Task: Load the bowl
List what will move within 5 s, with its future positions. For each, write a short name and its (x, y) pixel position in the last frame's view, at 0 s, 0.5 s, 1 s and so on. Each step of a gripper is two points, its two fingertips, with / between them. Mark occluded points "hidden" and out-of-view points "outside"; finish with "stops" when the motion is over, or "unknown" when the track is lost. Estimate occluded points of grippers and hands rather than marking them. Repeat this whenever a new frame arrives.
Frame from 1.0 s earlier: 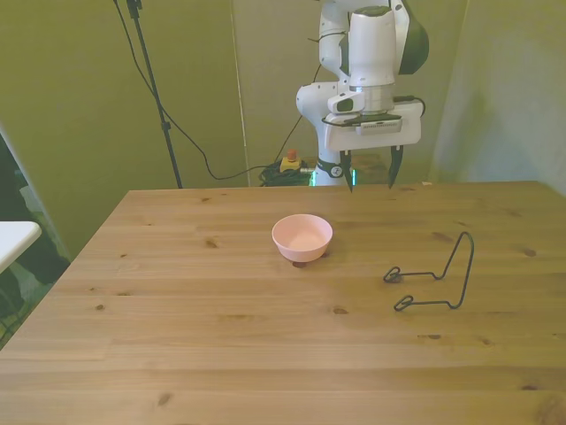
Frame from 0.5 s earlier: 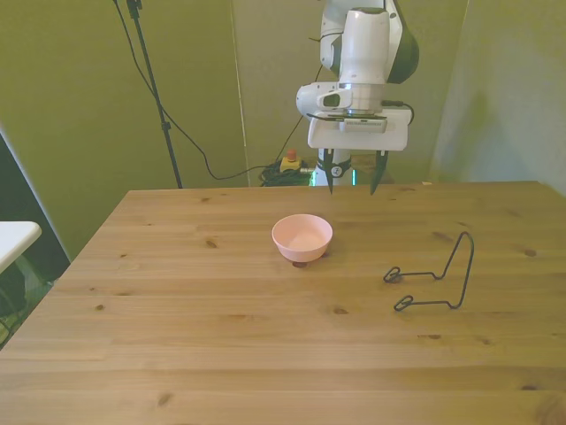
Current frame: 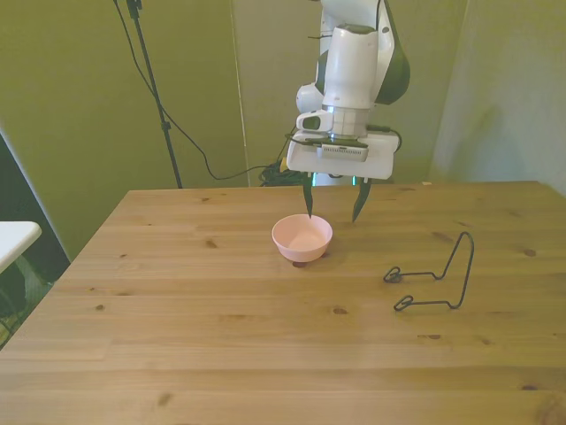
pink bowl: (302, 238) (302, 238) (302, 238) (299, 238) (299, 236) (337, 214) (372, 229) (398, 236) (420, 245) (426, 256) (435, 260)
gripper: (312, 213)/(351, 218) (311, 229)/(348, 234) (310, 237)/(341, 242) (308, 239)/(333, 244) (324, 241)/(330, 242) (366, 213)/(366, 213) (403, 221)/(403, 221) (447, 225)/(447, 225) (445, 226)/(445, 226) (445, 235)/(445, 235) (456, 236)/(456, 236)

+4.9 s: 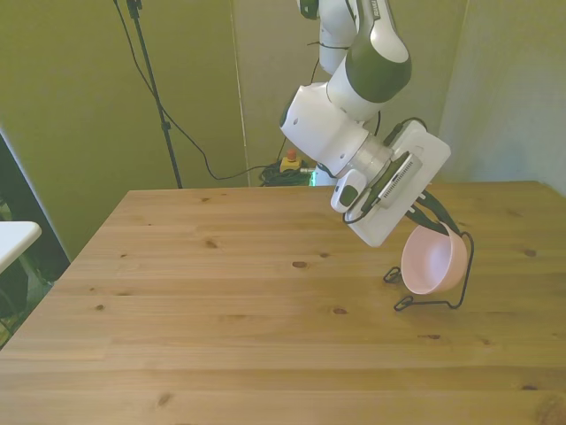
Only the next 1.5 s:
pink bowl: (433, 259) (441, 266) (436, 270) (434, 270)
gripper: (453, 235)/(453, 235) (459, 242)/(459, 242) (453, 248)/(453, 248) (438, 251)/(451, 239)

